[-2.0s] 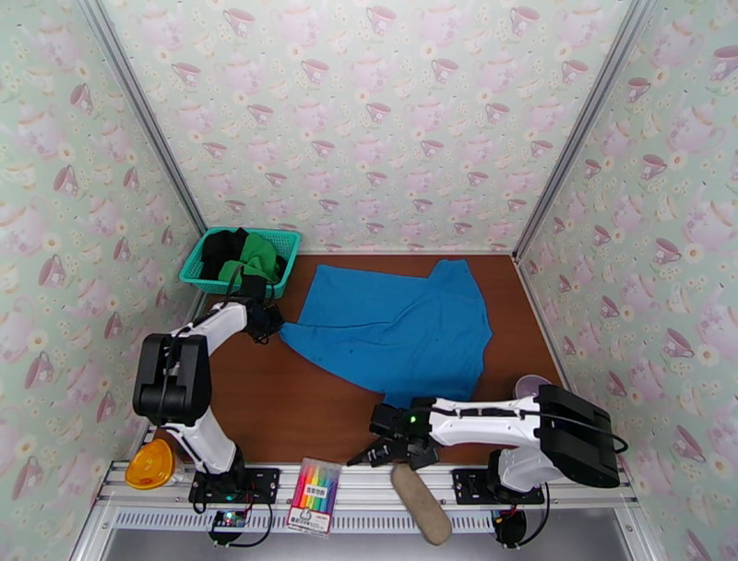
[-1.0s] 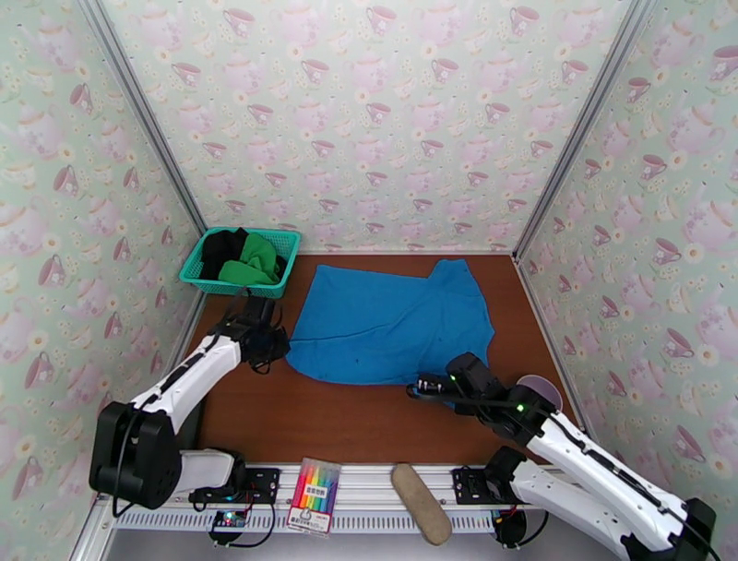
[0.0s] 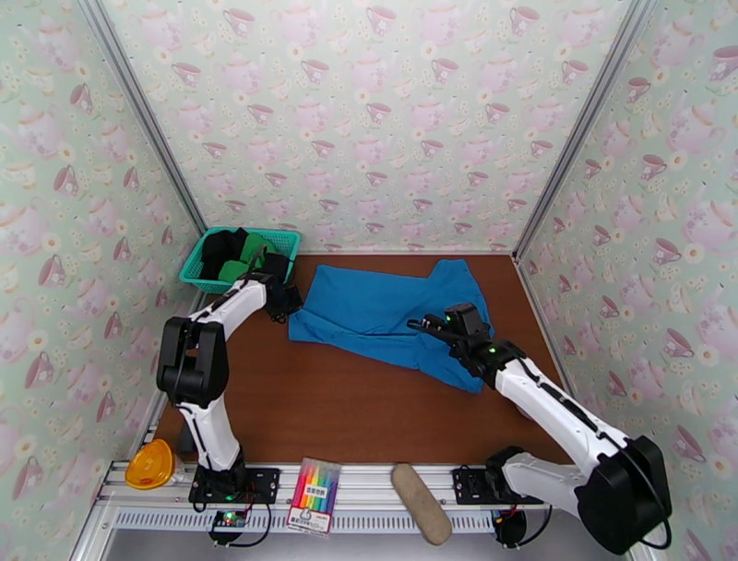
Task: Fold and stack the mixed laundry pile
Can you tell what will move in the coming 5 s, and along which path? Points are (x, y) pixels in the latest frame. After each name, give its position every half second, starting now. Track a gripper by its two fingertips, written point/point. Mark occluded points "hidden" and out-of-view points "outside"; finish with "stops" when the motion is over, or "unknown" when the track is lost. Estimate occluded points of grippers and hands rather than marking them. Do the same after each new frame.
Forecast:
blue T-shirt: (399, 320) (399, 320) (399, 320) (399, 320) (399, 320) (399, 320) (399, 320) (399, 320) (395, 320) (386, 329) (382, 337)
left gripper: (300, 309)/(301, 306) (303, 308)/(304, 305) (305, 309)/(310, 303) (303, 326)/(313, 315) (296, 336)/(311, 328) (295, 337)/(308, 330) (294, 336)/(305, 330) (295, 334)/(301, 331) (288, 336)/(292, 333) (276, 362)/(279, 360) (270, 380)/(276, 377)
right gripper: (444, 339)/(444, 335) (444, 333)/(444, 328) (444, 328)/(441, 319) (464, 326)/(461, 308) (460, 358)/(474, 358) (460, 366)/(478, 371) (462, 367)/(479, 374) (466, 369)/(477, 374) (472, 365)/(478, 368) (475, 371)/(481, 373) (473, 380)/(483, 382)

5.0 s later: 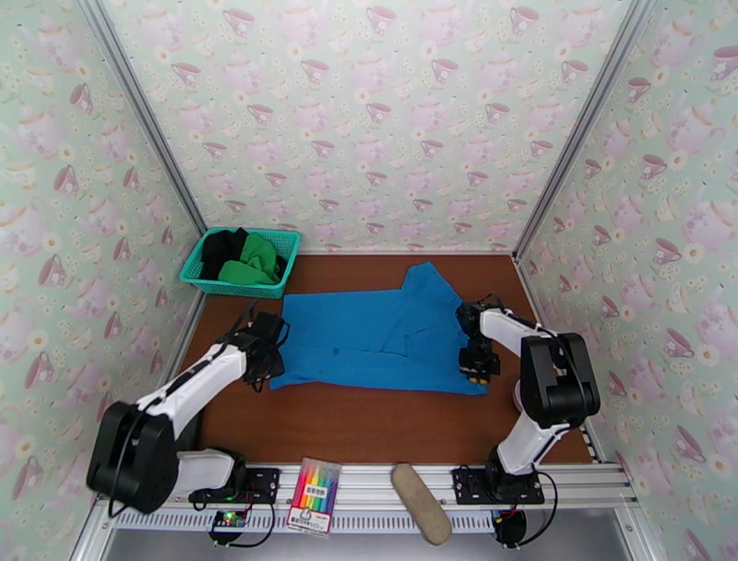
blue T-shirt: (382, 337) (382, 337) (393, 338) (405, 339) (412, 339) (412, 339) (412, 339) (412, 339) (410, 339) stops
left gripper: (270, 380)/(276, 377) (266, 374)/(279, 371) (273, 359)/(287, 355) (281, 344)/(295, 339) (299, 319)/(315, 313) (309, 307)/(324, 301) (310, 305)/(325, 299) (313, 305)/(323, 300) (313, 305)/(317, 301) (306, 305)/(309, 302) (305, 305)/(309, 302)
right gripper: (473, 380)/(483, 382) (469, 341)/(490, 350) (476, 343)/(495, 350) (483, 346)/(499, 350) (482, 334)/(502, 337) (476, 320)/(495, 326) (469, 287)/(486, 293) (461, 288)/(478, 292) (466, 290)/(477, 293) (468, 289)/(482, 293) (468, 294)/(477, 298)

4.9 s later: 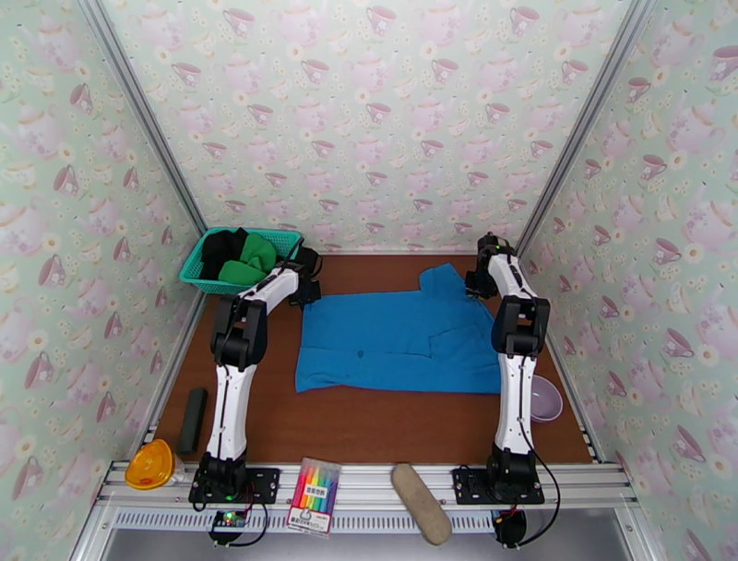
blue T-shirt: (405, 338) (405, 338) (406, 340) (407, 347) (407, 352) stops
left gripper: (306, 305)/(309, 302) (304, 304)/(308, 302) (303, 304)/(306, 301) (299, 321)/(302, 319) (298, 336)/(303, 334) (296, 332)/(307, 330) (293, 323)/(309, 321) (291, 314)/(308, 313) (289, 317)/(308, 315) (294, 328)/(310, 325) (292, 330)/(309, 328)
right gripper: (467, 294)/(477, 298) (471, 294)/(476, 296) (476, 295)/(480, 298) (478, 318)/(482, 320) (479, 334)/(485, 336) (470, 310)/(482, 315) (464, 298)/(476, 303) (460, 299)/(467, 302) (464, 302)/(468, 305) (469, 365)/(474, 367) (458, 374)/(465, 377)

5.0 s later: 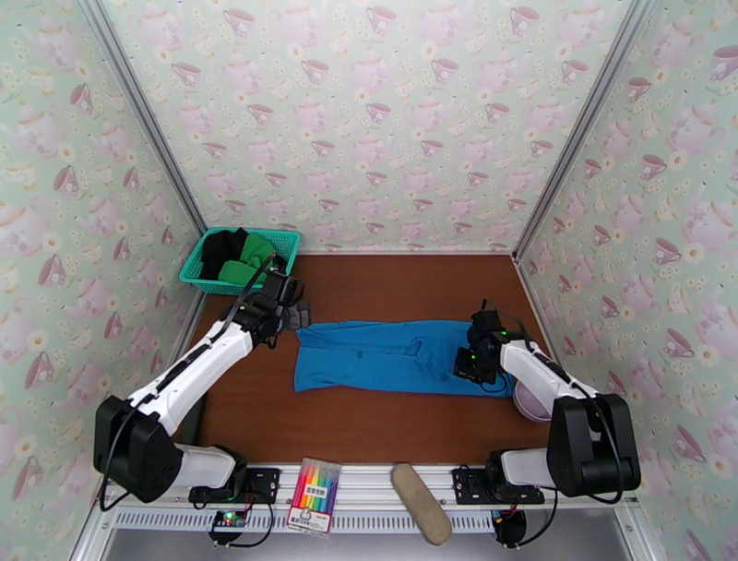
blue T-shirt: (405, 357) (405, 357) (405, 357) (405, 357) (405, 356) (398, 335) (389, 324) stops
left gripper: (292, 330)/(309, 328) (292, 331)/(308, 327) (301, 329)/(317, 327) (297, 359)/(315, 358) (289, 347)/(306, 344) (273, 345)/(288, 342) (285, 354)/(301, 352) (296, 350)/(312, 346) (297, 351)/(311, 347) stops
right gripper: (458, 374)/(465, 377) (447, 349)/(466, 354) (444, 349)/(462, 354) (454, 338)/(474, 349) (465, 346)/(470, 350) (450, 304)/(455, 306) (434, 287)/(441, 290) (382, 344)/(375, 315) (345, 386)/(338, 368) (333, 403)/(327, 394) (332, 406)/(329, 403)

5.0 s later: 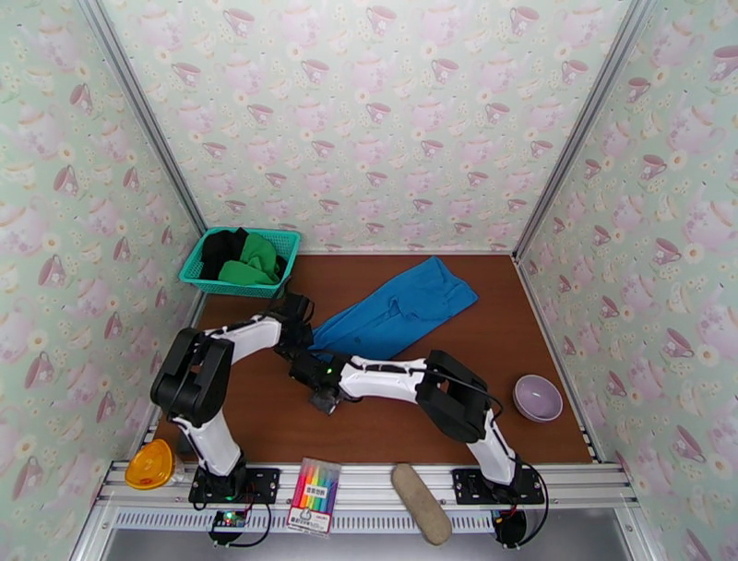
blue T-shirt: (384, 328) (358, 343) (377, 326) (382, 324) (384, 323) (384, 323) (384, 323) (384, 323) (385, 323) (385, 330) (378, 345)
left gripper: (301, 350)/(306, 347) (276, 367)/(281, 365) (305, 317)/(308, 313) (340, 306)/(344, 303) (355, 297)/(366, 292) (336, 309)/(352, 303) (324, 324)/(338, 319) (327, 330)/(334, 327) (331, 327)/(335, 325) (345, 305)/(350, 303) (347, 304)/(361, 301)
right gripper: (332, 406)/(329, 403) (308, 426)/(305, 422) (350, 375)/(346, 372) (377, 362)/(373, 359) (396, 347)/(388, 343) (376, 335)/(381, 332) (372, 323)/(385, 323) (391, 312)/(402, 312) (405, 313)/(409, 313) (396, 347)/(401, 348) (382, 336)/(395, 338)

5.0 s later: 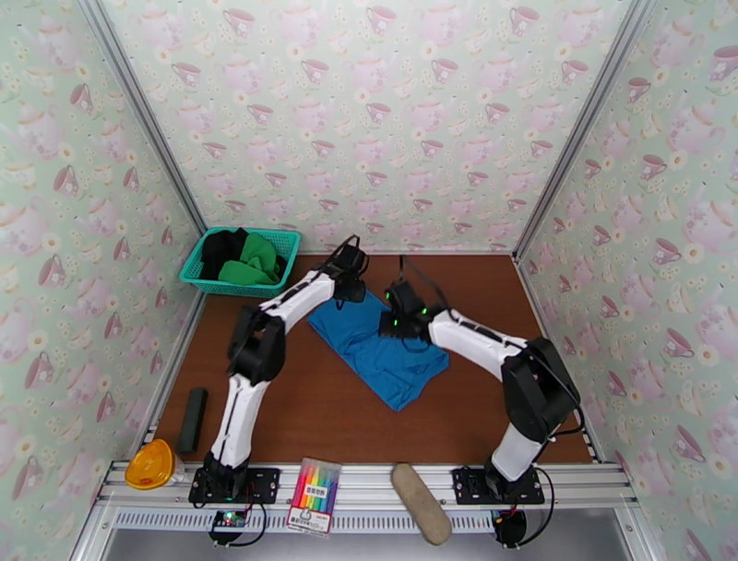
blue T-shirt: (378, 345) (378, 345) (369, 352) (363, 352) (360, 352) (360, 352) (360, 352) (360, 352) (360, 352) (361, 351) (366, 330)
left gripper: (347, 304)/(361, 301) (323, 327)/(331, 324) (340, 306)/(345, 304) (334, 297)/(345, 296) (327, 291)/(337, 272) (313, 365)/(307, 321) (308, 424)/(311, 397) (315, 410)/(320, 390) (319, 405)/(321, 395) (321, 401)/(323, 396) (325, 350)/(327, 345)
right gripper: (382, 336)/(395, 338) (378, 307)/(387, 308) (394, 332)/(399, 335) (400, 320)/(406, 317) (398, 323)/(404, 306) (397, 368)/(403, 341) (398, 415)/(398, 388) (392, 415)/(392, 391) (387, 415)/(387, 402) (385, 408)/(385, 402) (393, 364)/(394, 359)

